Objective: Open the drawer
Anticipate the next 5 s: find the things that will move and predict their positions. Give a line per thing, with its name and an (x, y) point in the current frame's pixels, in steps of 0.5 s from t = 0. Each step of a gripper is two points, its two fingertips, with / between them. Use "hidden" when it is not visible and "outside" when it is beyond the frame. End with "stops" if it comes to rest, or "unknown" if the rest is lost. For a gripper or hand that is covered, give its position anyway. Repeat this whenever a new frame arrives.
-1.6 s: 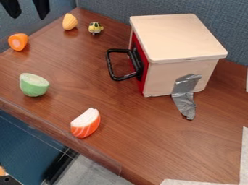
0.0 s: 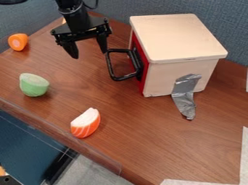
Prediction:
wooden drawer with red front and black handle: (167, 59) (167, 59) (167, 59) (167, 59) (167, 59) (155, 60) (143, 60) (132, 61) (123, 61) (120, 62) (116, 62)
black robot gripper: (76, 58)/(105, 53) (86, 63)/(114, 57) (97, 68)/(124, 61) (103, 71)/(115, 68) (106, 70)/(113, 69) (91, 65)/(99, 65) (78, 64)/(85, 63) (67, 64)/(75, 63) (57, 65)/(65, 63) (53, 65)/(62, 63) (37, 59)/(52, 55)

